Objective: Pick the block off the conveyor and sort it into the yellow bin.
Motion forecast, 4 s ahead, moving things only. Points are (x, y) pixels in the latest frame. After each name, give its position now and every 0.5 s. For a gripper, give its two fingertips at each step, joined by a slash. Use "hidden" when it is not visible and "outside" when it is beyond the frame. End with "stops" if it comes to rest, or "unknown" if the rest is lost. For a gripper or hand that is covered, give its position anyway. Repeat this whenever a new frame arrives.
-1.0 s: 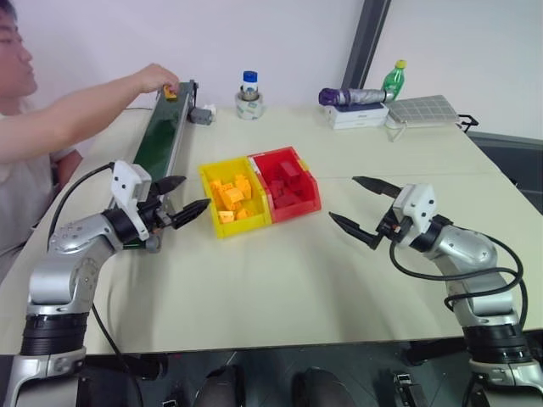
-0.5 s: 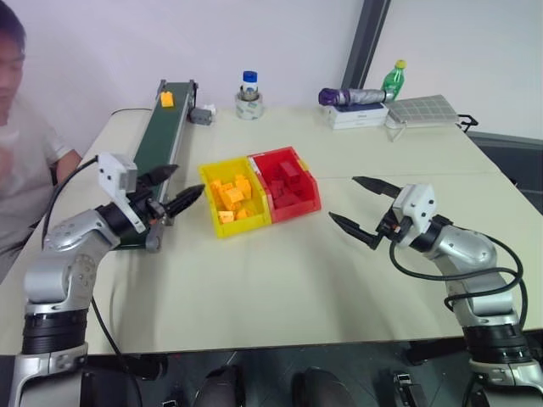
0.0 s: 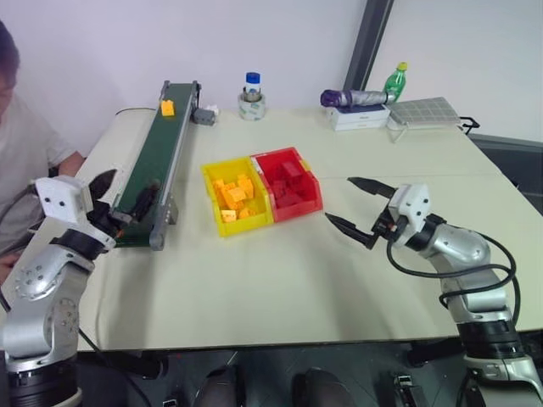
yellow toy block: (168, 108) (163, 118) (159, 128) (153, 139) (151, 146) (156, 147) (161, 148) (205, 178) (227, 196)
left gripper: (116, 170)/(158, 181) (84, 179)/(131, 181) (76, 174)/(126, 173) (88, 157)/(135, 155) (111, 156)/(150, 155) (129, 153)/(160, 151) (148, 149)/(171, 148) (196, 153)/(218, 156) (208, 151)/(239, 158)

